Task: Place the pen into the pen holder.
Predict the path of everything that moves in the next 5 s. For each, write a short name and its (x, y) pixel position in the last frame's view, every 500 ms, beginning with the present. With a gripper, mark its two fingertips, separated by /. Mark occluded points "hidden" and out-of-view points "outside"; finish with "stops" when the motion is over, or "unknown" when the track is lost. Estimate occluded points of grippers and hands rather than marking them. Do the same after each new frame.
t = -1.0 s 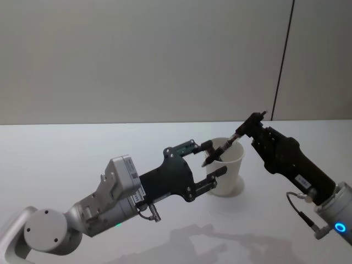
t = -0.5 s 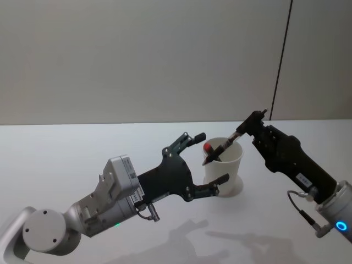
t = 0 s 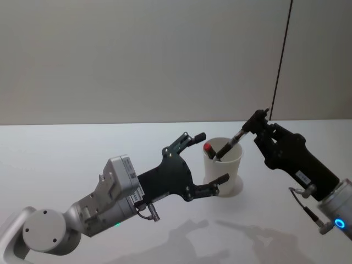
black pen: (242, 135) (251, 126) (249, 118) (241, 126) (230, 170) stops
robot's left gripper: (205, 137)/(227, 176) (205, 137)/(227, 176) (205, 137)/(227, 176) (205, 137)/(227, 176) (205, 137)/(227, 176) (205, 137)/(227, 176) (205, 137)/(227, 176) (205, 137)/(227, 176) (205, 137)/(227, 176) (205, 137)/(226, 176) (197, 130)/(222, 165)
robot's right gripper: (252, 122)/(255, 120) (257, 115)/(261, 113) (255, 104)/(260, 102) (243, 104)/(248, 102) (229, 106)/(246, 98) (222, 108)/(253, 94) (230, 110)/(263, 97) (246, 120)/(282, 107) (255, 126)/(293, 114) (257, 128)/(295, 116) (266, 148)/(303, 136)

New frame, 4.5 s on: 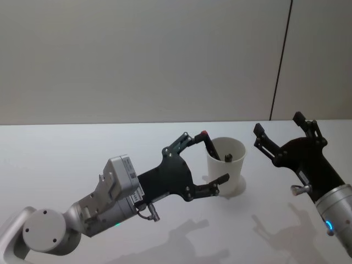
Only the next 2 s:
robot's left gripper: (205, 137)/(226, 176) (197, 130)/(222, 165) (183, 124)/(212, 153) (169, 123)/(201, 147) (152, 125)/(187, 145)
robot's right gripper: (257, 128)/(295, 116) (266, 148)/(303, 136) (270, 157)/(307, 145) stops

